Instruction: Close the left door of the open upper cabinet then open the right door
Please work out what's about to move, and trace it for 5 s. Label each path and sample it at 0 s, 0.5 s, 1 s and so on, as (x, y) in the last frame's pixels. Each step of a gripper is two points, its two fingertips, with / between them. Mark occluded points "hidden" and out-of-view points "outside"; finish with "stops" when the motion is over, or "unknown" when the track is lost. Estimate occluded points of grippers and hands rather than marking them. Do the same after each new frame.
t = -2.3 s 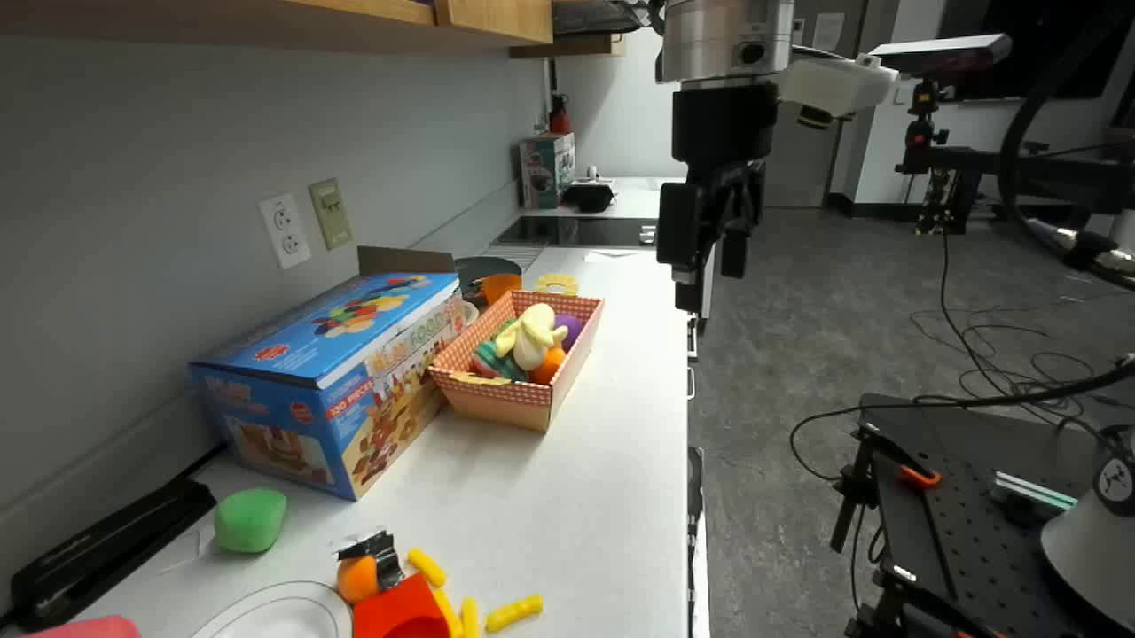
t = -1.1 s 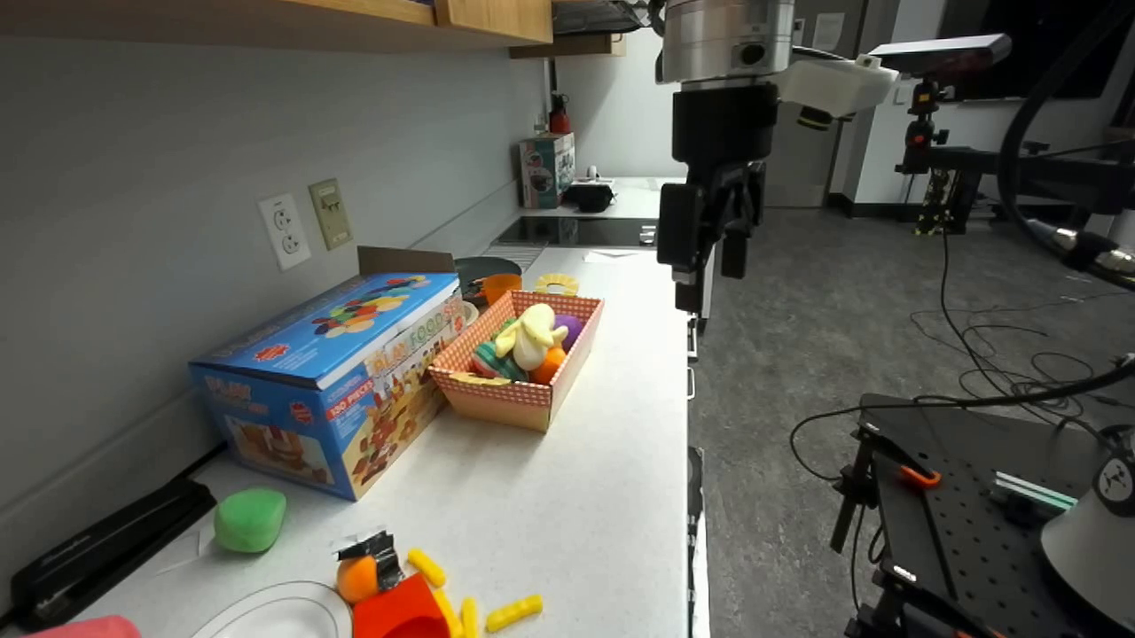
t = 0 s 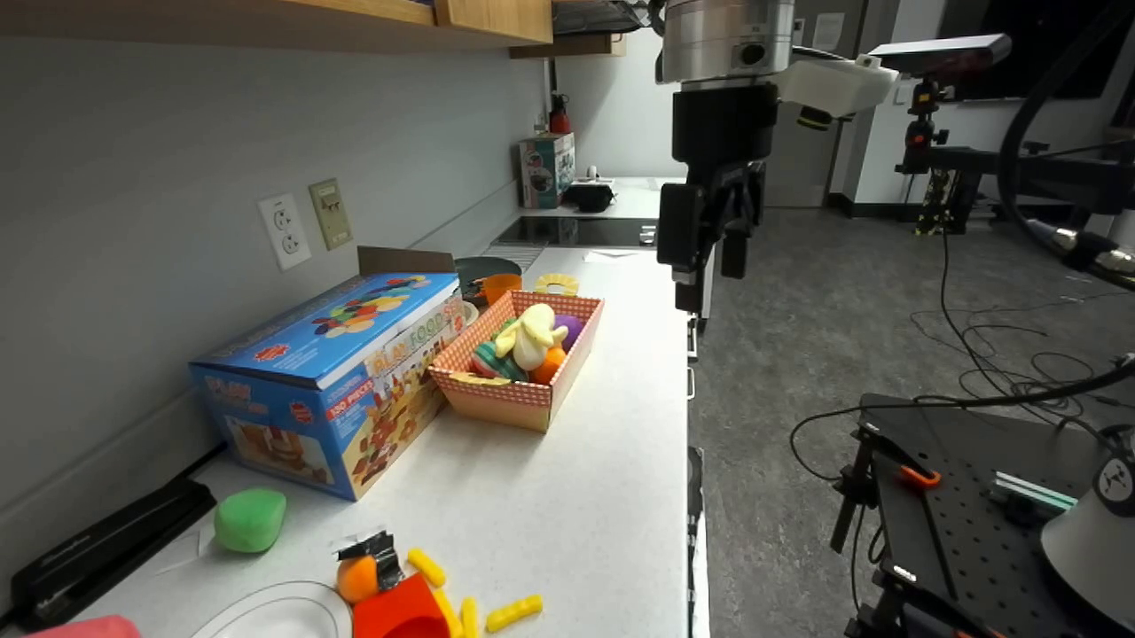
gripper: (730, 276)/(690, 308) (730, 276)/(690, 308) (730, 276)/(690, 308) (740, 274)/(702, 308) (799, 253)/(772, 294) (796, 261)/(770, 302) (798, 253)/(771, 293) (834, 213)/(813, 249) (845, 209)/(826, 246) (855, 186)/(842, 222) (900, 117)/(901, 148)

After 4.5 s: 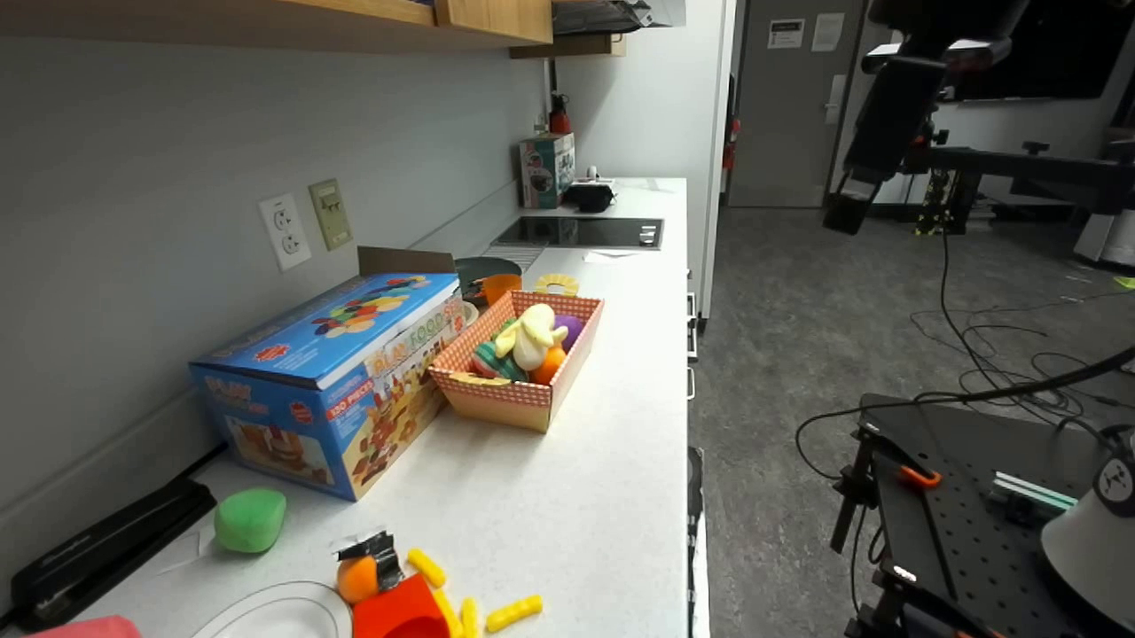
gripper: (853, 190)/(838, 226) (898, 119)/(899, 151) (897, 123)/(897, 155) (896, 123)/(897, 156) (897, 119)/(898, 151) (890, 112)/(890, 142) (890, 112)/(890, 142) (758, 145)/(735, 175) (749, 158)/(734, 197) (819, 95)/(836, 138) outside

